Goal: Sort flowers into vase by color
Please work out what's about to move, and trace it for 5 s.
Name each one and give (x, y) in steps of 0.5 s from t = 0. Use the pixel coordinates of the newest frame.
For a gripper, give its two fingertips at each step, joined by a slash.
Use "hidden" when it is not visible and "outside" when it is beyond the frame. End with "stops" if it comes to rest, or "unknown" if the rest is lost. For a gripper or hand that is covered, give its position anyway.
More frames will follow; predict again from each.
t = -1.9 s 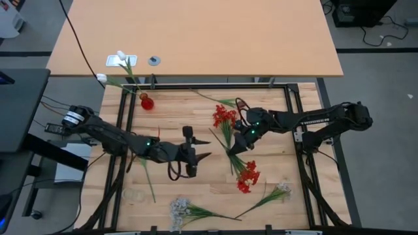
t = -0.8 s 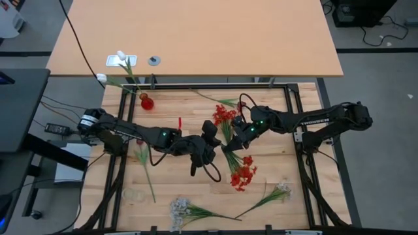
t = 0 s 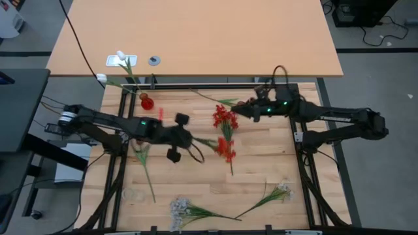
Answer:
red flower bunch: (217, 146) (185, 97) (155, 73) (126, 67) (125, 67) (127, 68) (130, 71) (134, 73) stops
robot's left gripper: (192, 137)/(192, 137) (181, 114)/(181, 114) (161, 86)/(161, 86) (139, 82)/(139, 82) (135, 84)/(135, 84) (136, 86)/(137, 86) (135, 84)/(143, 85) (127, 94)/(138, 96) (121, 102)/(132, 105) (156, 111)/(162, 115) (182, 126)/(189, 131)
robot's right gripper: (231, 110)/(231, 108) (229, 106)/(230, 105) (229, 101)/(230, 100) (230, 98)/(232, 96) (234, 96)/(235, 95) (234, 97)/(235, 95) (234, 100)/(234, 99) (239, 116)/(241, 115) (242, 135)/(246, 132) (257, 152)/(262, 148) (248, 159)/(252, 156)

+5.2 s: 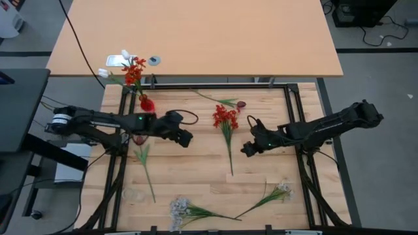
red flower bunch: (226, 127) (220, 128) (214, 128) (204, 102) (205, 82) (199, 78) (195, 75) (166, 70) (124, 64) (116, 66) (119, 71)
robot's left gripper: (185, 131)/(193, 136) (189, 136)/(196, 140) (183, 137)/(191, 141) (186, 119)/(192, 124) (195, 94)/(199, 101) (201, 88)/(203, 94) (200, 89)/(200, 90) (168, 78)/(168, 78) (130, 74)/(130, 74) (124, 73)/(124, 73) (127, 77)/(128, 78)
robot's right gripper: (240, 151)/(245, 149) (228, 141)/(233, 139) (221, 141)/(224, 140) (211, 119)/(211, 119) (211, 103)/(211, 103) (208, 99)/(208, 99) (209, 101)/(209, 99) (212, 99)/(215, 96) (215, 94)/(217, 91) stops

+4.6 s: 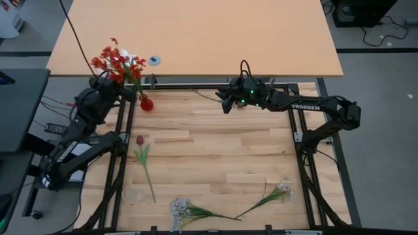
red flower bunch: (116, 67) (120, 72) (124, 77) (128, 82) stops
white flower bunch: (272, 196) (272, 196) (272, 196) (272, 196) (272, 196) (272, 196) (272, 196) (272, 196) (272, 196) (264, 198) (244, 187)
robot's left gripper: (125, 74)/(125, 74) (129, 79)/(131, 80) (119, 93)/(131, 96) (104, 96)/(117, 98) (110, 88)/(119, 92) (126, 76)/(129, 81) (161, 88)/(162, 95) (192, 113)/(193, 120) (204, 139)/(203, 147) (210, 160)/(209, 169) (212, 166)/(210, 175)
robot's right gripper: (215, 93)/(218, 90) (216, 93)/(219, 90) (225, 112)/(228, 111) (228, 134)/(231, 133) (234, 153)/(236, 151) (250, 180)/(250, 172) (263, 193)/(260, 185) (271, 202)/(267, 194) (271, 200)/(268, 194) (262, 200)/(262, 199) (233, 187)/(234, 187)

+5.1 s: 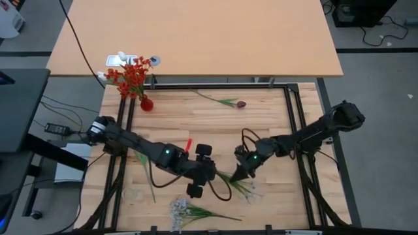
red flower bunch: (128, 82) (132, 85) (136, 88) (140, 89) (145, 90) (149, 91) stops
white flower bunch: (240, 185) (234, 176) (229, 166) (209, 161) (184, 157) (160, 152) (149, 159) (141, 168) (132, 177) (133, 187) (135, 191)
robot's left gripper: (214, 166)/(212, 175) (221, 165)/(219, 173) (212, 160)/(212, 161) (199, 151)/(199, 152) (169, 142)/(169, 143) (158, 157)/(158, 158) (146, 164)/(146, 165) (131, 183)/(131, 184) (132, 190)/(132, 191) stops
robot's right gripper: (230, 183)/(231, 183) (226, 176)/(227, 177) (221, 164)/(222, 163) (223, 150)/(224, 149) (224, 148)/(225, 147) (223, 144)/(224, 143) (223, 141)/(224, 141) (223, 141)/(224, 141) (223, 141)/(224, 141) (223, 142)/(225, 142) (224, 144)/(225, 145)

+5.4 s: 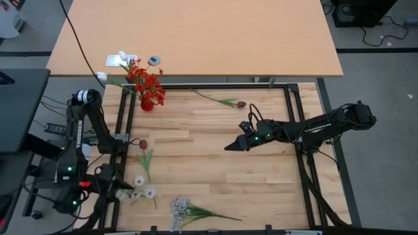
dark red tulip: (225, 101) (225, 101) (225, 101) (225, 101) (225, 101) (225, 101) (223, 105) (219, 115) (214, 123) (210, 128) (208, 123)
robot's left gripper: (133, 190)/(131, 198) (131, 173)/(126, 181) (130, 138)/(126, 147) (140, 142)/(138, 152) (164, 143)/(165, 153) (174, 134)/(177, 143) (171, 123)/(175, 132) (179, 115)/(181, 125) (203, 114)/(202, 124) (205, 119)/(205, 122) (199, 123)/(199, 123)
robot's right gripper: (224, 149)/(226, 149) (223, 145)/(226, 145) (228, 129)/(232, 128) (236, 108)/(240, 105) (227, 104)/(230, 99) (228, 107)/(231, 102) (230, 112)/(230, 112) (220, 120)/(220, 120) (214, 131)/(215, 131) (212, 134)/(212, 135) (216, 121)/(220, 119)

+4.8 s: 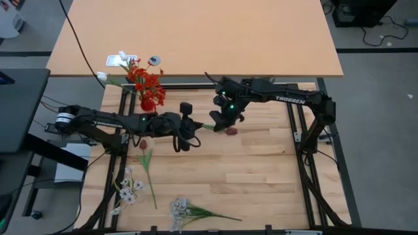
dark red tulip: (211, 127) (201, 114) (177, 135) (155, 156) (126, 155) (120, 168) (113, 181) (117, 176) (114, 174) (113, 182) (112, 179)
robot's left gripper: (203, 124)/(203, 124) (192, 120)/(192, 120) (168, 143)/(168, 143) (156, 159)/(155, 160) (126, 159)/(125, 160) (111, 174)/(110, 174) (112, 186)/(112, 186) (120, 185)/(114, 188) (117, 182)/(107, 186) (116, 182)/(107, 186) (115, 167)/(106, 172)
robot's right gripper: (215, 132)/(217, 131) (217, 92)/(222, 90) (234, 102)/(239, 98) (227, 143)/(232, 139) (216, 152)/(222, 150) (216, 155)/(221, 155) (216, 157)/(222, 159) (216, 160)/(221, 161) (216, 162)/(222, 163) (217, 165)/(223, 167) (208, 158)/(214, 157)

